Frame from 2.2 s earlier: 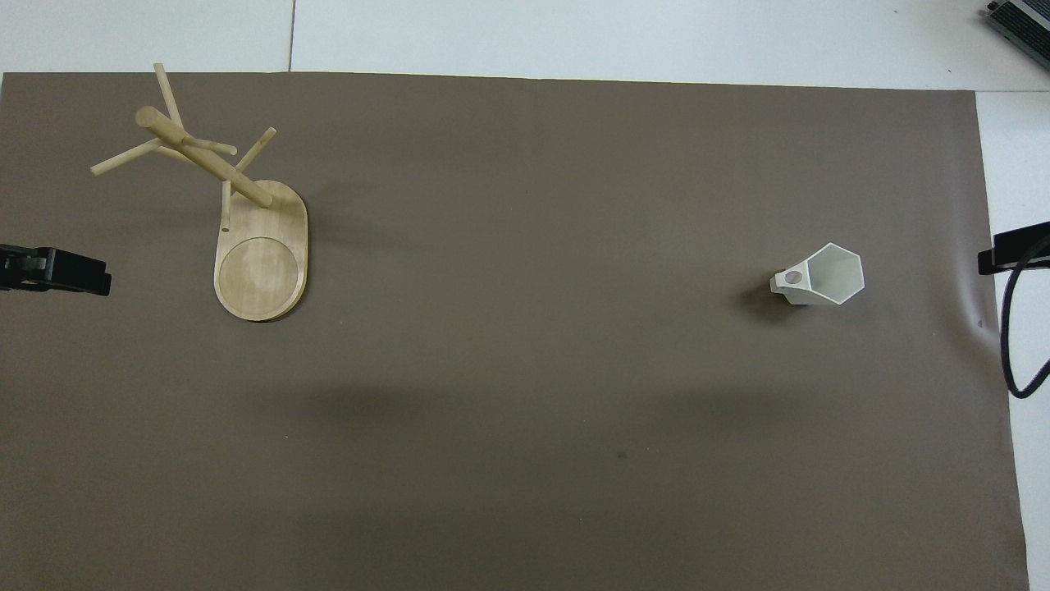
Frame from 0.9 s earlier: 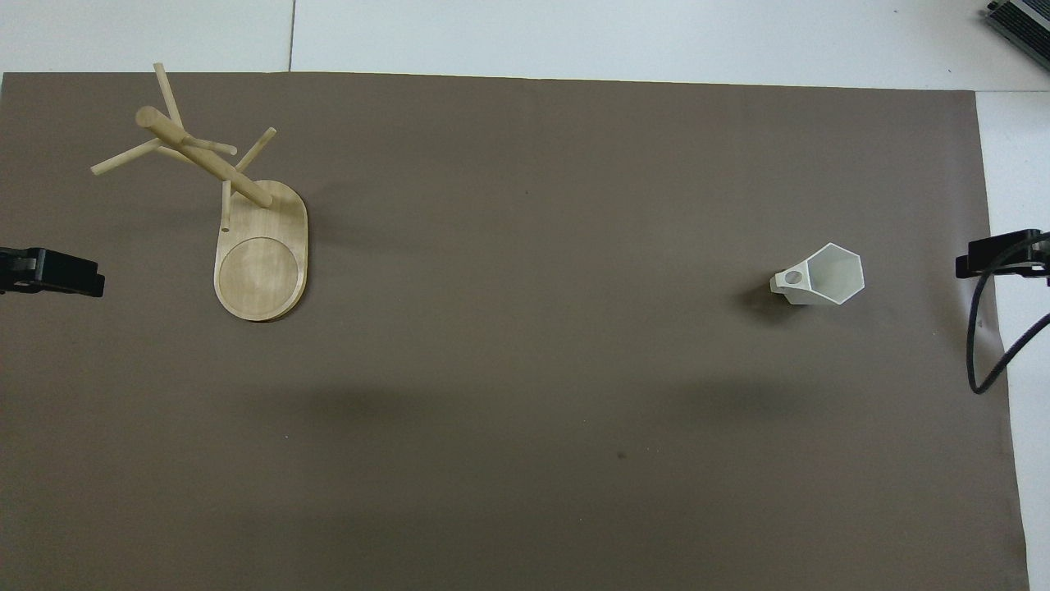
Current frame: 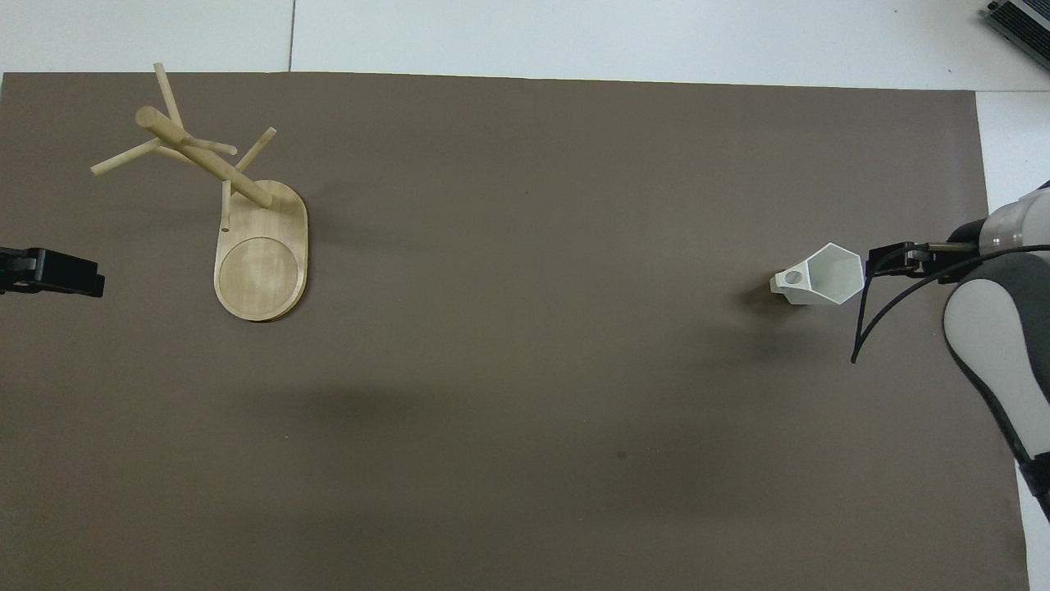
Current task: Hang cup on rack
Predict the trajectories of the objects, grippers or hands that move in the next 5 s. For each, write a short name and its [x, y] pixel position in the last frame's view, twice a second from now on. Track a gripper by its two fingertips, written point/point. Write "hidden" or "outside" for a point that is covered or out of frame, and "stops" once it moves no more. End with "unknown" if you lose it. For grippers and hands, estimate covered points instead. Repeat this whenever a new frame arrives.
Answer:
white faceted cup: [820, 276] [820, 276] [820, 276] [820, 276] [823, 276] [833, 259] [831, 230] [769, 221] [655, 235] [550, 275] [480, 321]
left gripper: [103, 286]/[97, 274] [103, 286]/[97, 274] [103, 286]/[97, 274] [103, 286]/[97, 274] [103, 286]/[97, 274] [103, 286]/[97, 274] [103, 286]/[97, 274] [103, 286]/[97, 274] [95, 286]/[88, 272] [114, 285]/[72, 260] [153, 284]/[95, 231]
right gripper: [866, 268]/[871, 259] [840, 273]/[850, 268] [827, 274]/[853, 276] [838, 274]/[852, 276] [846, 274]/[852, 276] [859, 259]/[865, 261] [864, 232]/[870, 235] [804, 224]/[812, 227] [693, 239]/[702, 241] [591, 278]/[600, 280] [520, 320]/[530, 321]

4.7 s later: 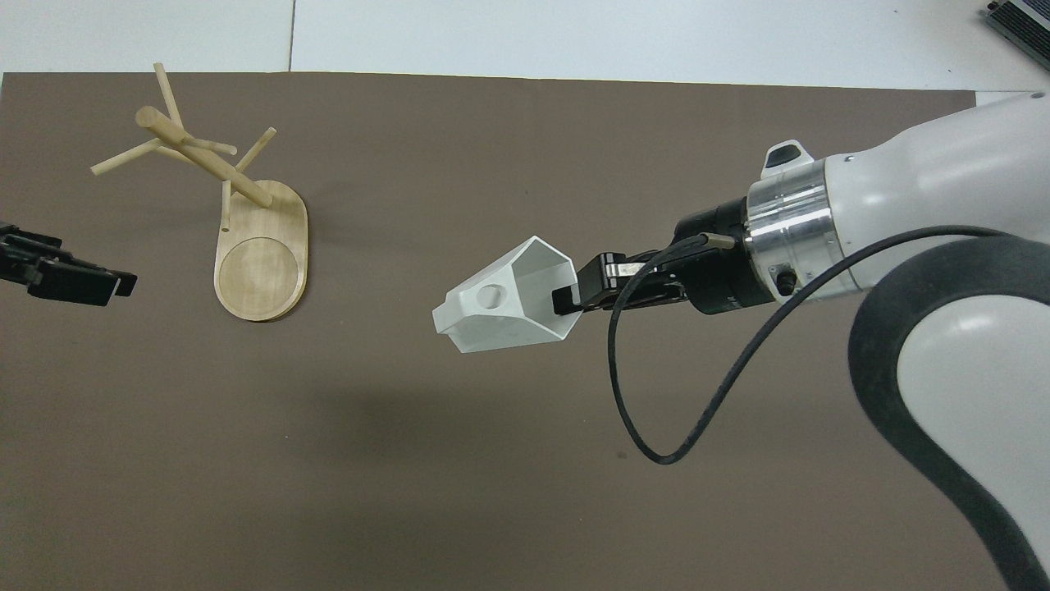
white faceted cup: [512, 299] [455, 333] [401, 335] [389, 306] [378, 289] stops
left gripper: [135, 284]/[66, 251] [171, 283]/[121, 217] [225, 281]/[191, 196] [259, 310]/[244, 212] [313, 328]/[295, 229] [348, 339]/[330, 241] [361, 345]/[342, 247] [367, 348]/[346, 249] [374, 347]/[351, 254] [374, 342]/[348, 263] [375, 340]/[348, 264]
right gripper: [553, 300]/[563, 302] [495, 332]/[505, 332] [445, 337]/[454, 337] [434, 313]/[444, 314] [423, 304]/[432, 306] [417, 303]/[427, 305] stops

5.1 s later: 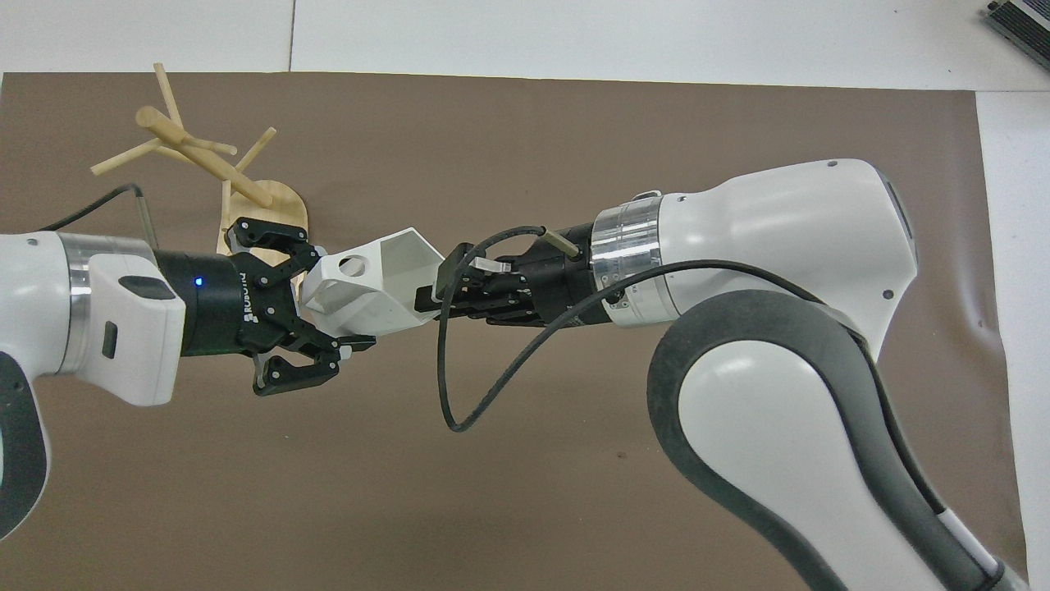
white faceted cup: [371, 286] [367, 277] [362, 260] [336, 241] [323, 224] [316, 190] [312, 177] [291, 169] [272, 169] [258, 170] [244, 171]
left gripper: [376, 340]/[348, 264] [374, 331]/[343, 259] [365, 313]/[329, 248] [344, 293]/[300, 240] [339, 274]/[290, 235] [335, 237]/[289, 208] [336, 223]/[294, 199] [320, 214]/[282, 191] [306, 207]/[276, 187] [295, 203]/[268, 184] [282, 197]/[258, 180]
right gripper: [415, 299]/[431, 305] [396, 285]/[463, 318] [434, 256]/[503, 285] [592, 201]/[642, 211] [749, 225]/[780, 225] [855, 251]/[875, 247] [911, 272]/[924, 261] [932, 287]/[943, 270] [938, 291]/[950, 273] stops

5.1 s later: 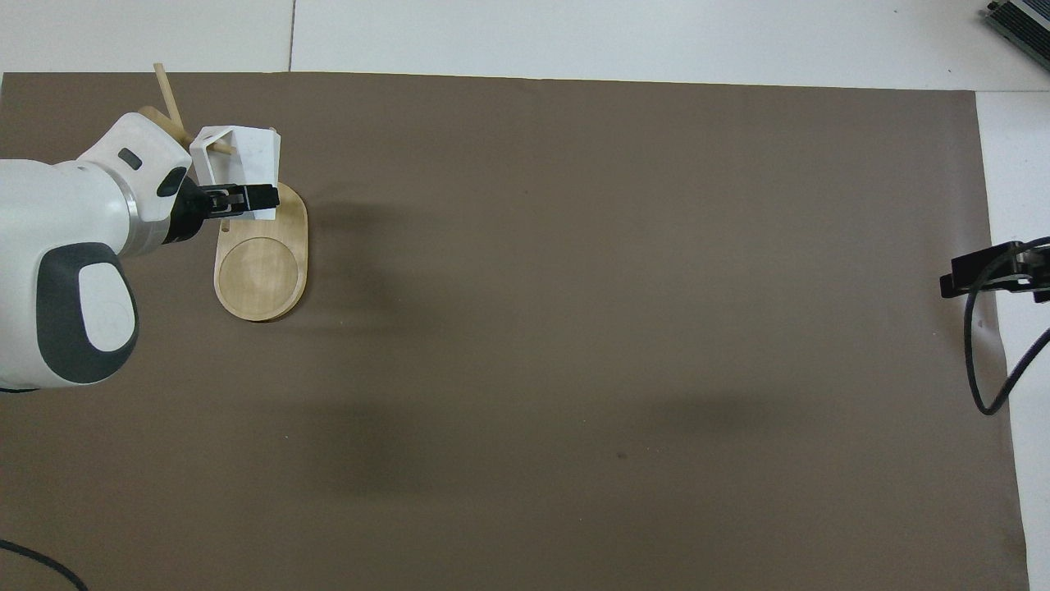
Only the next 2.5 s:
left gripper: [277, 195]/[254, 179] [272, 194]/[249, 177] [280, 195]/[251, 166] [249, 228]/[228, 209] [207, 276]/[198, 266] [175, 277]/[171, 267]
right gripper: [940, 286]/[953, 268] [942, 282]/[955, 266] [970, 271]/[981, 256] stops

